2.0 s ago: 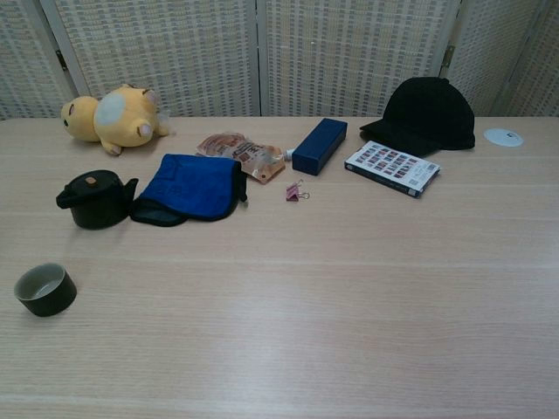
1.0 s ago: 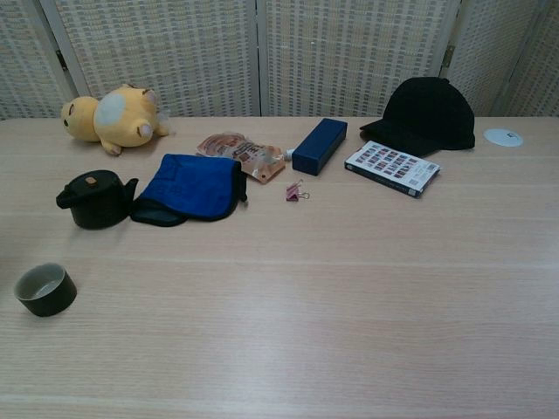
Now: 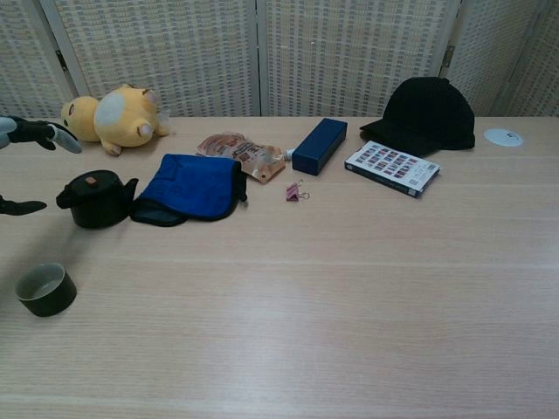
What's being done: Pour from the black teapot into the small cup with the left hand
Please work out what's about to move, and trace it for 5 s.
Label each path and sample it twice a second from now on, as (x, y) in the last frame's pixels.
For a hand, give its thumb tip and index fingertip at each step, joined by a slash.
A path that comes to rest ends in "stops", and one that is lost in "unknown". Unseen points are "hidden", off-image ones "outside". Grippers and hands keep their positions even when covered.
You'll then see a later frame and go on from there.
black teapot: (98, 200) (98, 200) (98, 200) (98, 198) (100, 192) (100, 192) (100, 192) (99, 189) (99, 184) stops
five-fingered robot hand: (45, 205)/(79, 151) (63, 212)/(100, 142) (75, 213)/(112, 148) (75, 208)/(108, 147) (68, 203)/(100, 145) (62, 199)/(91, 153) (70, 203)/(101, 160) (71, 200)/(100, 158) (60, 188)/(84, 149) (54, 177)/(76, 147) (59, 184)/(78, 159)

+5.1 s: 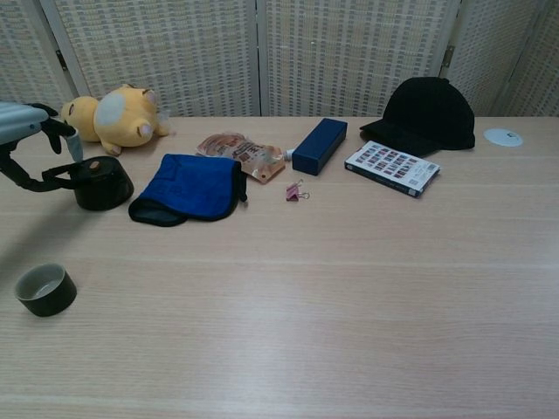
black teapot: (99, 183) (99, 183) (99, 183) (99, 183) (98, 184) (97, 185) (96, 186) (94, 188) (91, 190) (88, 191) (79, 196)
five-fingered robot hand: (59, 185)/(79, 161) (56, 188)/(71, 167) (60, 194)/(75, 173) (63, 202)/(77, 180) (63, 210)/(76, 189) (63, 217)/(72, 200) (60, 223)/(63, 208) (61, 226)/(53, 210) (73, 214)/(45, 201) (91, 196)/(39, 189) (96, 179)/(37, 176)

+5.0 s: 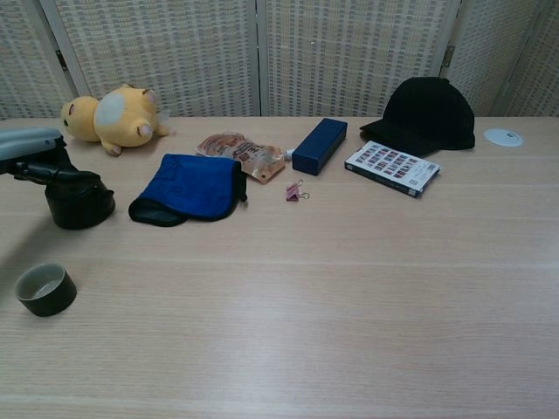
black teapot: (79, 196) (69, 197) (55, 175) (51, 166) (40, 166) (25, 182) (12, 207) (1, 222) (0, 232) stops
five-fingered robot hand: (96, 179)/(37, 176) (95, 154)/(29, 152) (80, 116)/(19, 126) (67, 116)/(18, 117) (53, 106)/(7, 110) (38, 122)/(1, 125) (25, 150)/(0, 151) (8, 172)/(0, 171) (6, 186)/(0, 180) (2, 156)/(0, 187) (13, 161)/(0, 198)

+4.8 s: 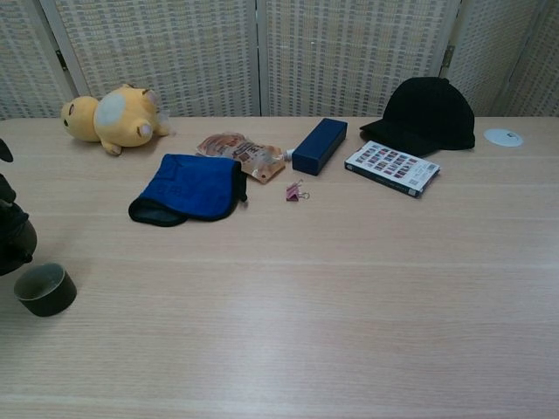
black teapot: (1, 233) (1, 229) (2, 224) (3, 223) (2, 221) (1, 221) (0, 221) (1, 214) (13, 199) (40, 203) (57, 210)
five-fingered robot hand: (10, 160)/(0, 201) (18, 164)/(0, 194) (24, 167)/(0, 190) (25, 166)/(1, 189) (25, 165)/(1, 188) (23, 165)/(0, 188) (20, 164)/(0, 188) (14, 153)/(0, 180) (27, 147)/(7, 155) (51, 140)/(14, 149) (66, 140)/(18, 156)

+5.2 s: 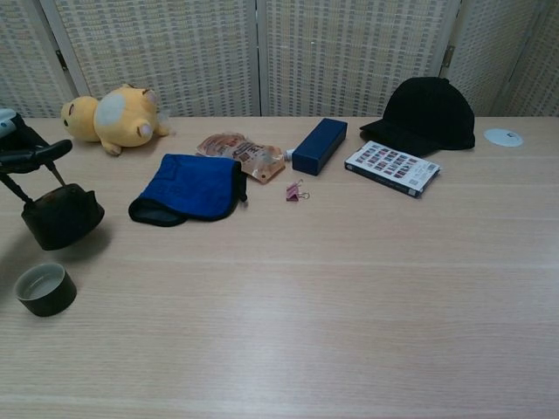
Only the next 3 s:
black teapot: (60, 210) (56, 214) (55, 219) stops
five-fingered robot hand: (70, 143)/(19, 157) (75, 159)/(30, 167) (79, 172)/(37, 176) (77, 179)/(48, 177) (65, 169)/(53, 165) (39, 143)/(39, 141) outside

